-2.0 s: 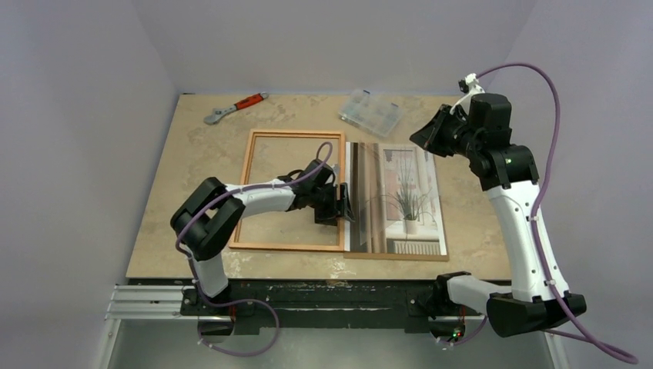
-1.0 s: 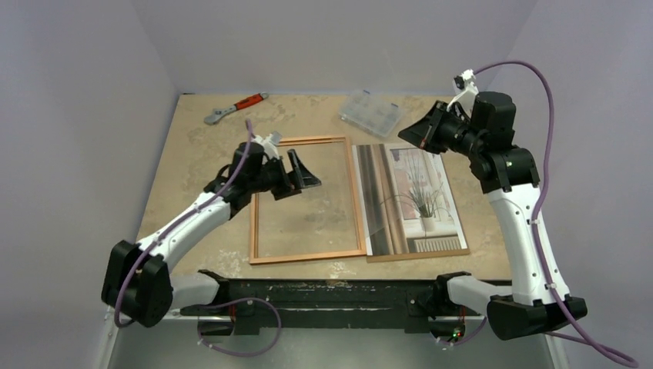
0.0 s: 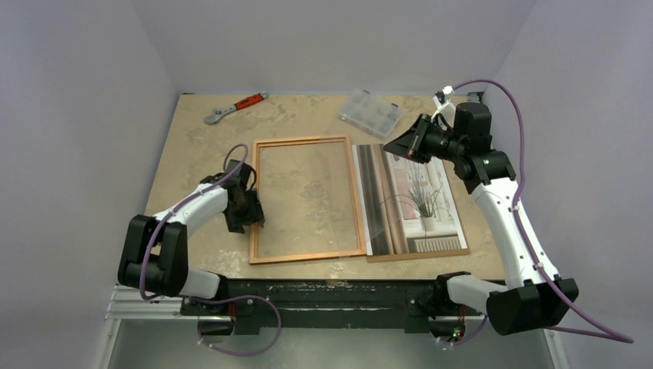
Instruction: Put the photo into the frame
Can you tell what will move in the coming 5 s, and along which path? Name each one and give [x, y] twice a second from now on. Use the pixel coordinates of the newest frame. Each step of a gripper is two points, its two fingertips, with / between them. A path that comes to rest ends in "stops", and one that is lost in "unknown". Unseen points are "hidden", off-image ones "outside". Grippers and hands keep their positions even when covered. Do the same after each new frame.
wooden picture frame: [305, 198] [321, 194] stops
photo print of a plant: [410, 199] [424, 197] stops
brown backing board: [410, 202] [424, 199] stops
clear glazing sheet: [362, 165] [362, 165] [359, 170] [352, 178] [344, 187] [336, 197] [331, 208] [329, 211] [329, 204] [329, 194] [325, 188]
robot's left gripper: [247, 231]/[262, 226] [268, 223]/[272, 222] [264, 223]/[283, 222] [259, 214]/[280, 206] [263, 237]/[278, 228] [264, 236]/[277, 227] [264, 238]/[278, 229] [264, 236]/[278, 228] [258, 234]/[271, 227] [260, 233]/[268, 229] [264, 231]/[268, 228]
robot's right gripper: [386, 146]/[386, 146] [386, 146]/[386, 146] [386, 151]/[386, 151] [384, 160]/[384, 160] [371, 161]/[371, 161] [371, 183]/[371, 183] [370, 209]/[372, 210] [364, 215]/[364, 215] [362, 200]/[362, 200] [360, 184]/[360, 184] [356, 177]/[356, 177]

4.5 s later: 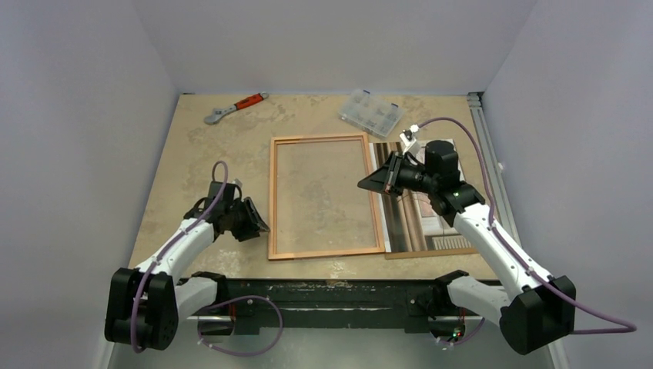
clear glazing sheet: [329, 194] [325, 188] [322, 182] [318, 176] stops
robot's right gripper: [359, 183]/[359, 183] [356, 176]/[356, 176] [345, 170]/[345, 170] [339, 164]/[339, 164] [340, 169]/[340, 169] [341, 168]/[341, 168] [342, 165]/[342, 165] [341, 165]/[341, 165] [338, 166]/[338, 166] stops

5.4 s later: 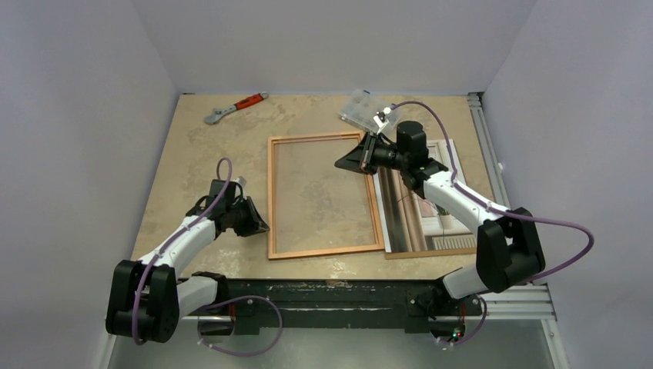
clear glazing sheet: [317, 173] [317, 172] [317, 173] [317, 175] [317, 178] [316, 181] [317, 185] [318, 189] stops
robot's right gripper: [336, 164]/[336, 164] [336, 162]/[336, 162] [336, 162]/[336, 162] [337, 166]/[337, 166] [342, 173]/[342, 173] [343, 174]/[343, 174] [347, 184]/[347, 184] [347, 190]/[349, 191] [342, 189]/[354, 193] [346, 191]/[362, 196] [349, 191]/[368, 196]

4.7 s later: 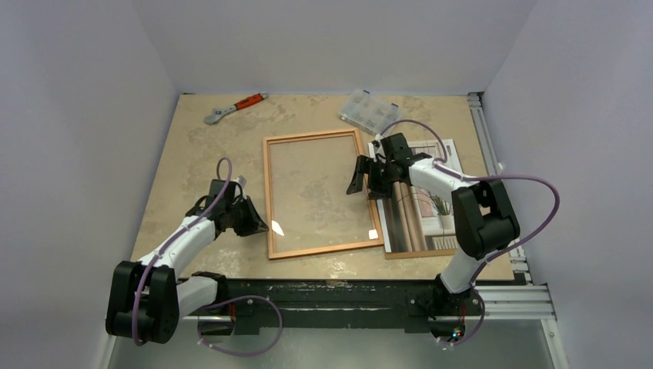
wooden picture frame: [319, 192] [319, 192] [319, 192] [319, 192] [310, 190] stops
clear glazing sheet: [319, 192] [319, 192] [319, 192] [319, 192] [310, 190] stops
robot's left gripper: [266, 228]/[266, 228] [266, 228]/[266, 228] [263, 230]/[267, 228] [255, 231]/[274, 223] [253, 207]/[274, 197] [282, 220]/[303, 212] [294, 226]/[313, 218] [292, 218]/[309, 211] [297, 220]/[318, 212] [303, 204]/[328, 198] [324, 210]/[349, 206]
robot's right gripper: [349, 192]/[366, 197] [354, 186]/[374, 191] [368, 188]/[385, 192] [365, 205]/[378, 208] [348, 215]/[362, 218] [343, 218]/[357, 220] [363, 217]/[376, 221] [367, 217]/[380, 220] [372, 223]/[386, 226] [381, 216]/[398, 219] [385, 218]/[403, 220]

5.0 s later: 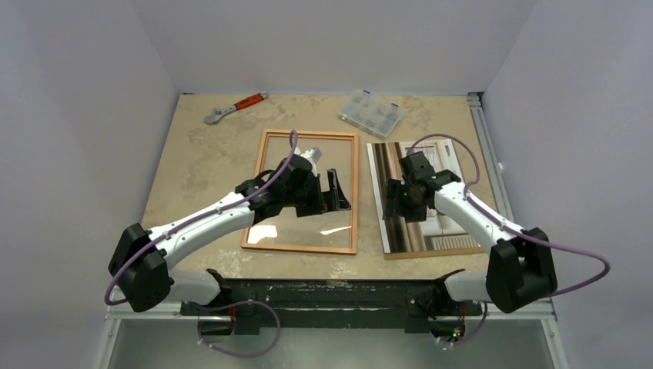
photo print of a plant: [423, 196] [422, 195] [421, 195] [420, 195] [419, 194] [417, 194] [414, 195] [391, 211] [330, 227] [273, 209] [280, 205]
robot's left gripper: [324, 210]/[349, 206] [339, 210]/[362, 207] [351, 219]/[373, 216] [370, 237]/[391, 232] [382, 240]/[400, 235] [387, 234]/[400, 230] [380, 232]/[380, 232] [353, 214]/[353, 214] [273, 192]/[273, 192] [225, 162]/[225, 162] [327, 170]/[327, 170]
robot's right gripper: [385, 217]/[403, 220] [374, 228]/[392, 231] [376, 214]/[394, 218] [405, 217]/[421, 228] [405, 214]/[419, 226] [402, 213]/[415, 224] [402, 207]/[416, 218] [401, 195]/[415, 205] [390, 193]/[407, 205] [380, 193]/[396, 204] [379, 193]/[394, 204]

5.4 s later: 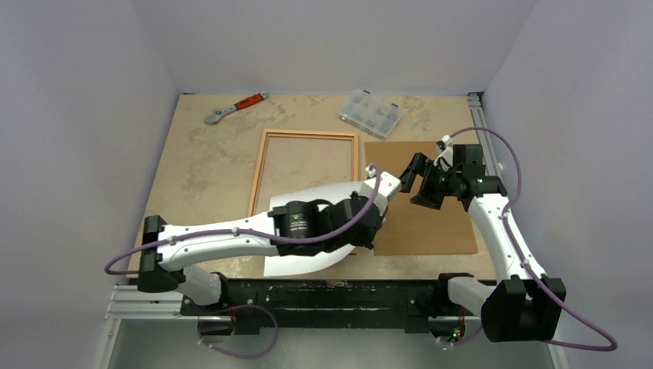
photo print of a plant: [318, 226] [320, 228] [320, 228] [319, 228] [316, 228] [314, 226] [316, 223] [333, 212] [384, 192] [427, 196] [420, 199]
robot's left gripper: [380, 224]/[381, 224] [380, 236]/[407, 257] [304, 230]/[326, 227] [263, 241]/[284, 231] [263, 248]/[285, 239] [263, 248]/[285, 240] [265, 247]/[287, 239] [267, 243]/[293, 236] [318, 225]/[343, 223] [356, 232]/[378, 233] [360, 233]/[384, 235]
robot's right gripper: [391, 187]/[409, 199] [393, 201]/[413, 212] [378, 216]/[392, 226] [362, 221]/[370, 228] [357, 222]/[360, 225] [349, 222]/[352, 225] [347, 221]/[347, 222] [361, 202]/[361, 202] [414, 158]/[414, 158] [431, 168]/[431, 168] [426, 169]/[426, 169]

